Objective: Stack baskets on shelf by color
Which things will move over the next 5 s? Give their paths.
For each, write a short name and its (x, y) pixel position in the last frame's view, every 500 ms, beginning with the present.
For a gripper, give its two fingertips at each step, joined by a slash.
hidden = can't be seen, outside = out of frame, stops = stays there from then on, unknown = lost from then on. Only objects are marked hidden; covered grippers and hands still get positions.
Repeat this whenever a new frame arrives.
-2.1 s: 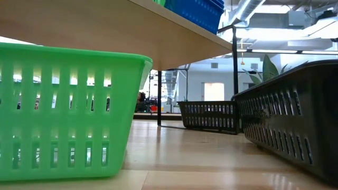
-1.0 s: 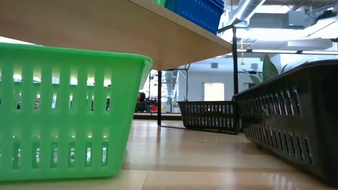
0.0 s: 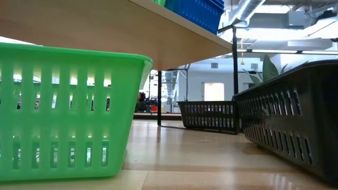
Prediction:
green plastic basket: (69, 112) (69, 112) (69, 112) (69, 112) (69, 112) (69, 112) (69, 112) (69, 112) (69, 112) (63, 97) (57, 86)

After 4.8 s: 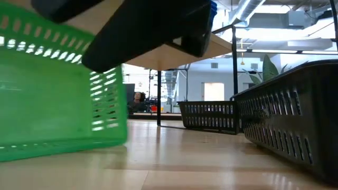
green plastic basket: (59, 86) (55, 86) (53, 85) (53, 85) (53, 85) (53, 85) (53, 85) (53, 85) (49, 85) (41, 82) hidden
left gripper: (89, 64)/(41, 12) outside outside outside (0, 11)/(0, 0) (0, 52)/(0, 3) (0, 83)/(3, 12) (0, 74)/(5, 23) (0, 63)/(0, 26) outside outside

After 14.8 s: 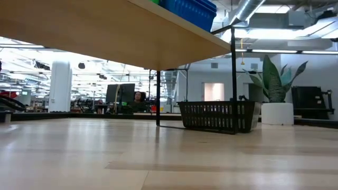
black plastic basket: (219, 116) (219, 116) (219, 116) (219, 116) (219, 116) (219, 116) (219, 116) (219, 116) (219, 116) (217, 114) (210, 113)
right gripper: outside outside outside outside outside outside outside outside (268, 56)/(271, 57) (261, 83)/(270, 85) (249, 106)/(264, 111)

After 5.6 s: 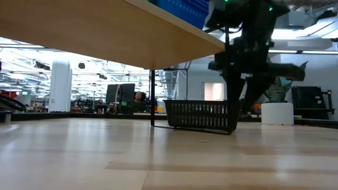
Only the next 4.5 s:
black plastic basket: (203, 115) (233, 107) (232, 13) hidden hidden hidden hidden hidden hidden hidden
right gripper: (232, 109)/(244, 113) (247, 107)/(250, 108) outside outside outside outside outside outside outside outside

